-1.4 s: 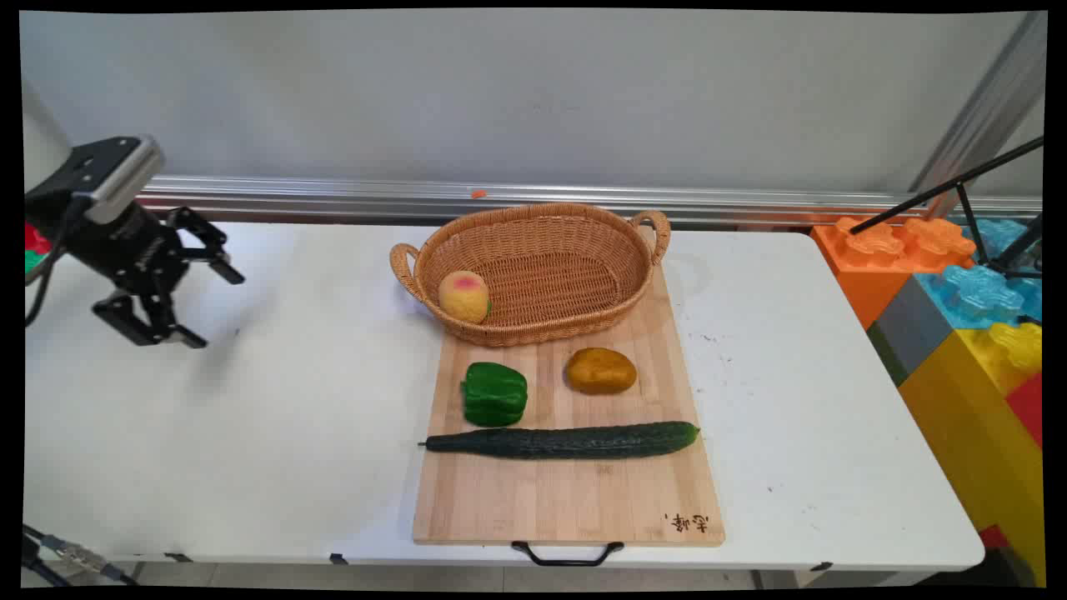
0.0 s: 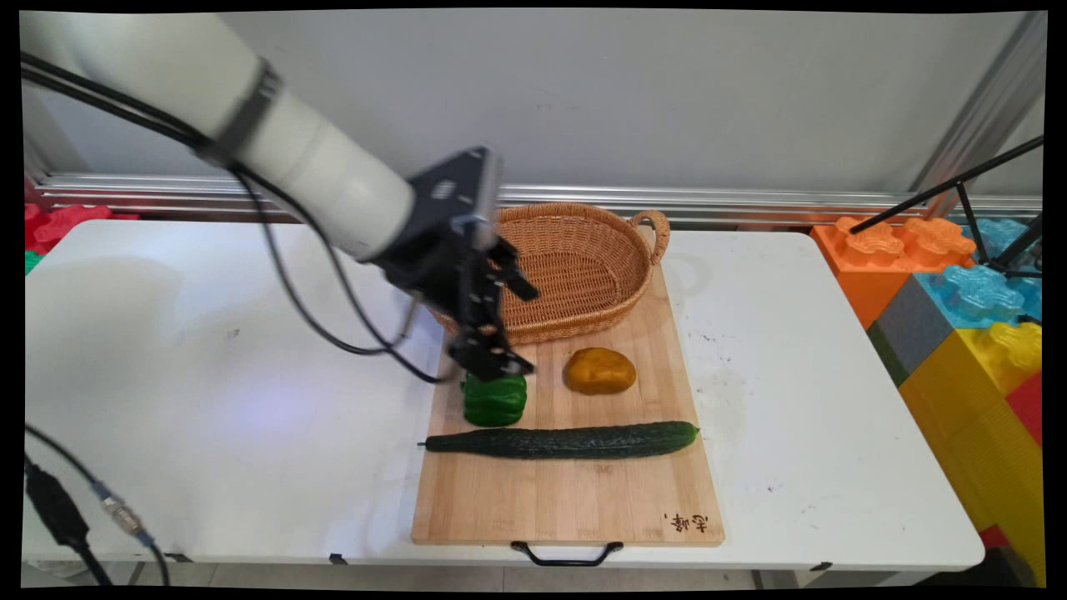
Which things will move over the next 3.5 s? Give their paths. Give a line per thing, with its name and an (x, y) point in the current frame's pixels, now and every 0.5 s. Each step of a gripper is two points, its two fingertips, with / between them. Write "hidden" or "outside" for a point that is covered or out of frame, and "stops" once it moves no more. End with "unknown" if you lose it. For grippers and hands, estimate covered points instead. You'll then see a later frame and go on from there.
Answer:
yellow-brown potato: (600, 370) (600, 370) (600, 370) (602, 367) (604, 361) (600, 320) (589, 237) (584, 193)
black robot gripper: (532, 370)/(535, 297) (558, 384)/(560, 316) (585, 398)/(584, 336) (598, 399)/(596, 342) (601, 391)/(600, 340) (598, 347)/(597, 300) (586, 263)/(586, 217) (580, 218)/(580, 173)

